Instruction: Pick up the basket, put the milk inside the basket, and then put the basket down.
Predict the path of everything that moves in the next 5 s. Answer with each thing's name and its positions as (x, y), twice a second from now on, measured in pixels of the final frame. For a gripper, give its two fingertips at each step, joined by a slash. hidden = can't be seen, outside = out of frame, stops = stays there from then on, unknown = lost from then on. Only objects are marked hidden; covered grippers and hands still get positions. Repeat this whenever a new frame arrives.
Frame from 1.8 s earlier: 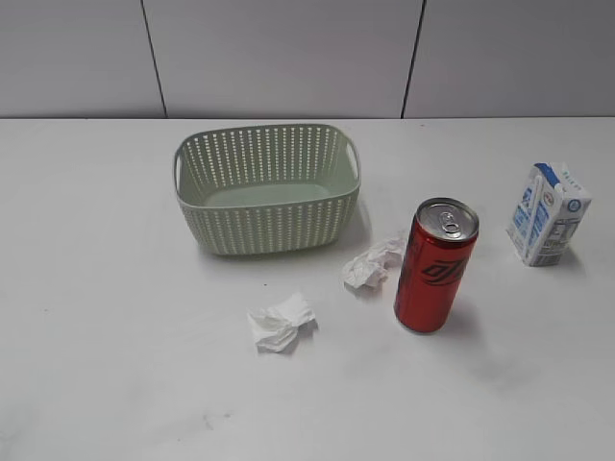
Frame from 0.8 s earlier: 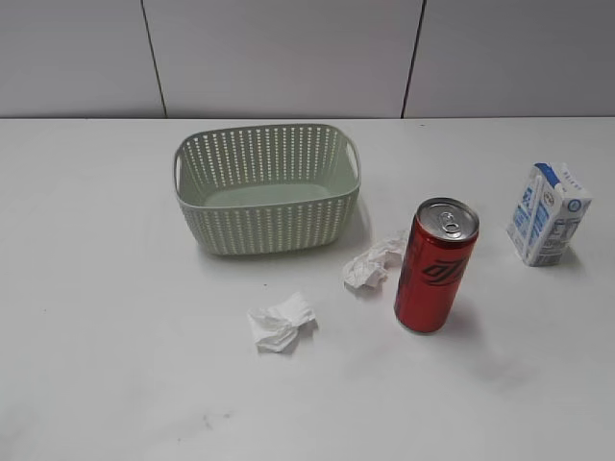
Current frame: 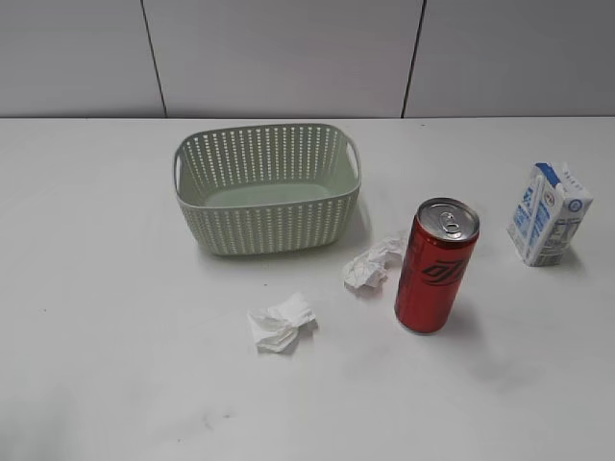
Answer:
green plastic basket: (268, 189) (268, 189) (268, 189) (268, 189) (268, 189) (268, 189) (265, 174) (233, 148) (168, 188) (156, 279) (199, 314)
robot's left gripper: outside outside (45, 90)/(100, 89) (155, 178)/(203, 174) (165, 207)/(206, 202) (188, 202)/(190, 202) (189, 188)/(189, 188) (150, 154)/(150, 154) (23, 219)/(23, 219) (40, 313)/(40, 313) (85, 326)/(85, 326)

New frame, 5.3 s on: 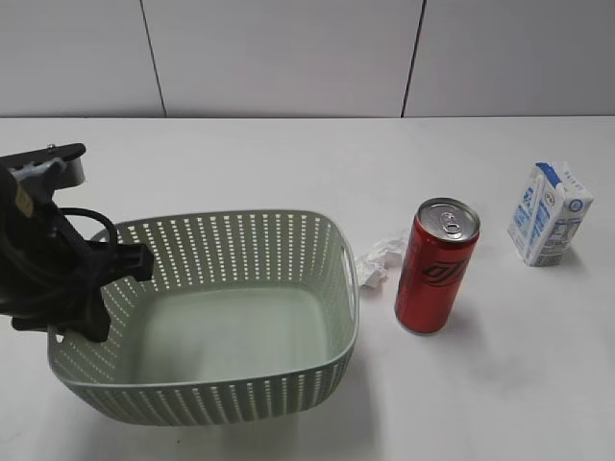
green plastic basket: (208, 318) (208, 322) (208, 322) (208, 322) (208, 320) (208, 317) (208, 314) (205, 319) (201, 329) (203, 325) (208, 317)
blue and white milk carton: (549, 214) (549, 214) (549, 214) (557, 190) (521, 122) (372, 139) (248, 274) (249, 306) (242, 314) (244, 309) (247, 302)
robot's right gripper: outside (562, 175)/outside (534, 209)/(585, 203) (547, 216)/(574, 213) (546, 71)/(576, 65) (302, 103)/(335, 90) (216, 291)/(246, 268) (205, 292)/(250, 256) (250, 176)/(306, 142) (524, 138)/(581, 126) outside

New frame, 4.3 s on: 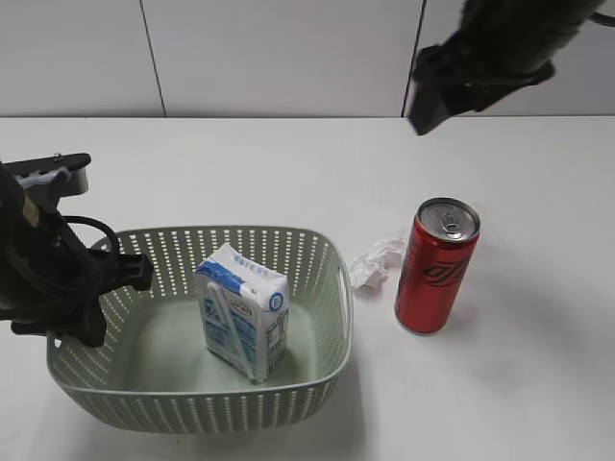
green plastic basket: (202, 328) (206, 320) (211, 312) (209, 264) (243, 222) (277, 193) stops
blue and white milk carton: (243, 312) (246, 305) (250, 297) (245, 248) (271, 208) (298, 181) (299, 174) stops
robot's left gripper: (95, 333)/(95, 333) (96, 330)/(96, 330) (103, 322)/(103, 322) (112, 273)/(112, 273) (149, 210)/(149, 210) (195, 198)/(195, 198) (180, 193)/(217, 191) (61, 119)/(121, 127) outside outside outside
robot's right gripper: (433, 128)/(486, 111) (607, 234)/outside outside outside outside stops

